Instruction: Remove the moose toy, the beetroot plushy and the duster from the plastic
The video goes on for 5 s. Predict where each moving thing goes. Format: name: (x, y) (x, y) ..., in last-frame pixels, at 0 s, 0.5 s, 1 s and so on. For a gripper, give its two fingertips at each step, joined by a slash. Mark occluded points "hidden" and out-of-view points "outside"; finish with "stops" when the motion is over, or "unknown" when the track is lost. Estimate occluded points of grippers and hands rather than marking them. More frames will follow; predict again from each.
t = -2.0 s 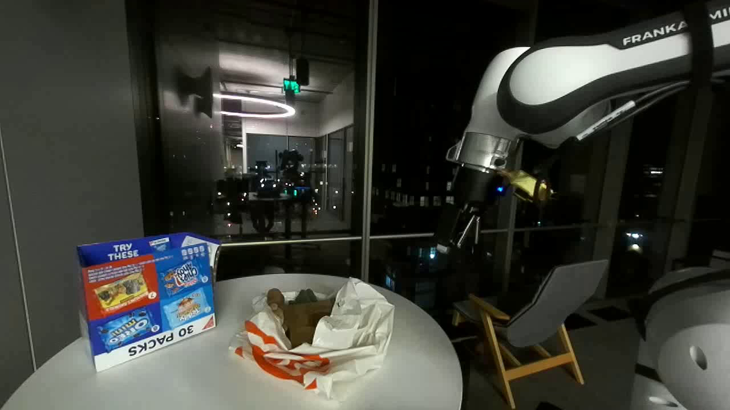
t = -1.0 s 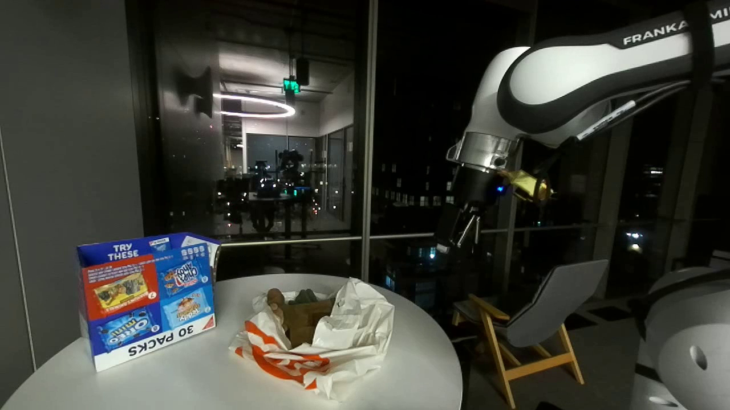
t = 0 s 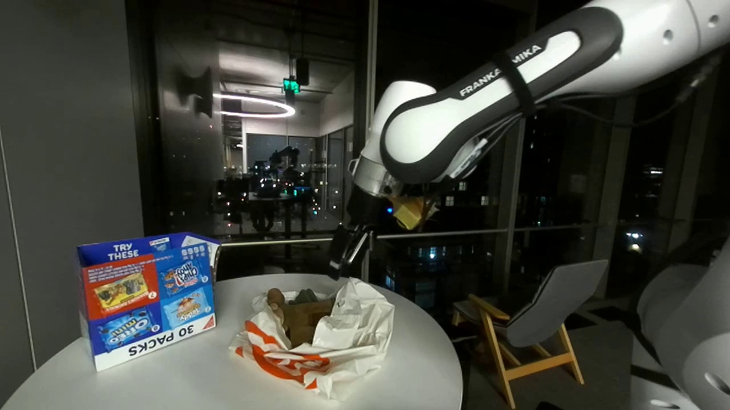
brown moose plush toy: (301, 319) (301, 319) (301, 319) (301, 319) (301, 320) (300, 308) (298, 292) (269, 303) (229, 324) (213, 355) (201, 387)
gripper: (356, 262)/(335, 277) (316, 277)/(298, 298) (317, 293)/(302, 315) (311, 299)/(297, 321) (313, 311)/(304, 326) (308, 316)/(306, 319) (307, 294)/(306, 296) (276, 244)/(274, 245) (236, 305)/(235, 308) (245, 368)/(242, 381) (256, 301)/(244, 325)

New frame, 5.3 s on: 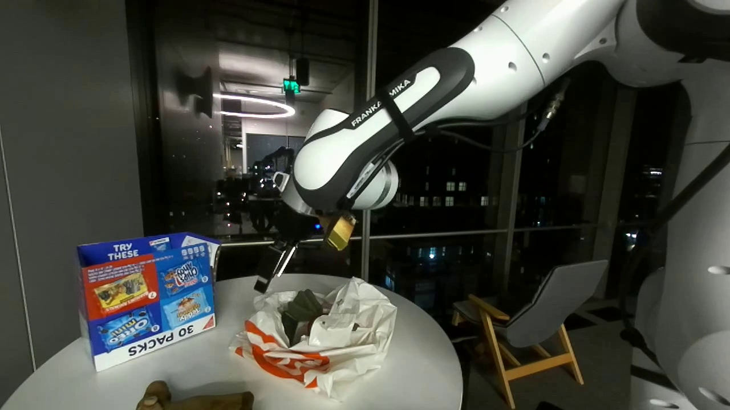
gripper: (276, 270)/(260, 290) (282, 270)/(265, 291) (281, 271)/(259, 283) (300, 276)/(273, 287) (312, 286)/(281, 295) (324, 296)/(295, 307) (325, 300)/(297, 312) (333, 299)/(306, 311) (328, 306)/(315, 311) (318, 301)/(316, 302) (311, 286)/(302, 289)

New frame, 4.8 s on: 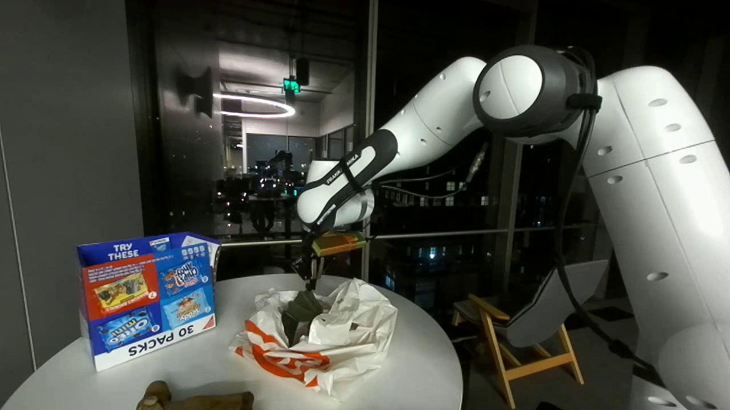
red beetroot plushy with green leaves: (309, 310) (309, 310) (309, 311) (309, 312) (308, 312) (301, 292) (282, 251) (239, 249) (223, 298) (207, 347) (197, 377)
gripper: (312, 288)/(309, 289) (307, 295)/(290, 302) (315, 298)/(293, 314) (312, 302)/(298, 314) (308, 306)/(306, 308) (299, 281)/(297, 282) (280, 230)/(279, 231) (220, 213)/(218, 214) (209, 288)/(205, 290) (243, 292)/(232, 302) (299, 287)/(284, 300)

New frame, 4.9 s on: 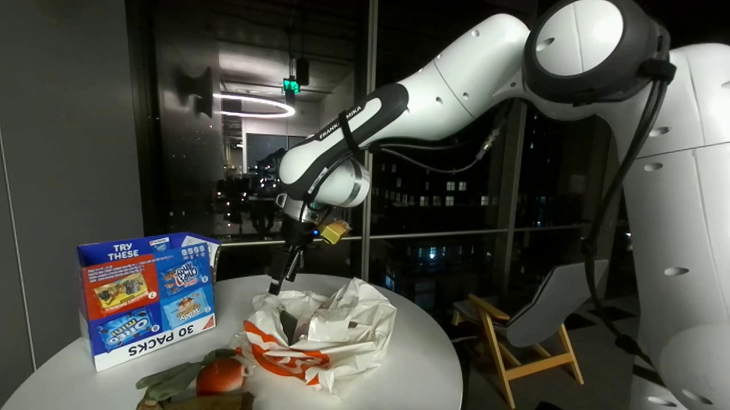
dark grey block duster: (290, 327) (290, 327) (290, 327) (290, 327) (290, 327) (290, 327) (287, 329) (276, 330) stops
gripper: (290, 280)/(276, 293) (306, 307)/(291, 325) (305, 307)/(294, 328) (302, 304)/(281, 323) (302, 304)/(280, 323) (318, 308)/(290, 323) (316, 314)/(286, 329) (302, 322)/(269, 330) (290, 308)/(256, 312) (295, 329)/(261, 336) (286, 338)/(263, 345)

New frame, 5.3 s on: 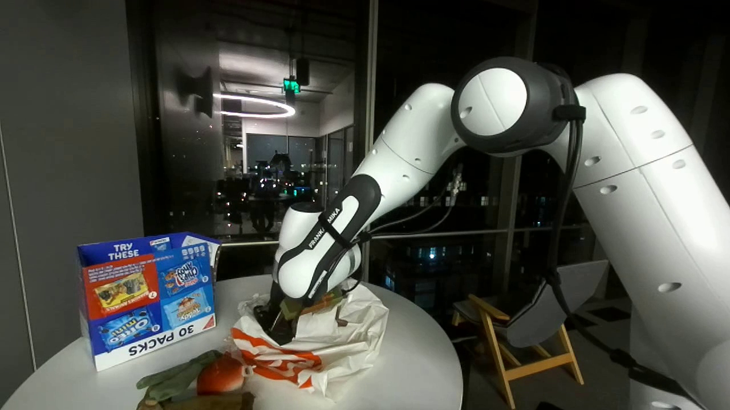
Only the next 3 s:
dark grey block duster: (278, 331) (277, 301) (253, 299) (235, 350) (239, 382) (248, 383) (257, 383)
gripper: (287, 330)/(267, 338) (288, 285)/(270, 294) (263, 287)/(246, 298) (218, 356)/(201, 377) (274, 375)/(271, 399) (281, 342)/(282, 365) (291, 292)/(289, 307)

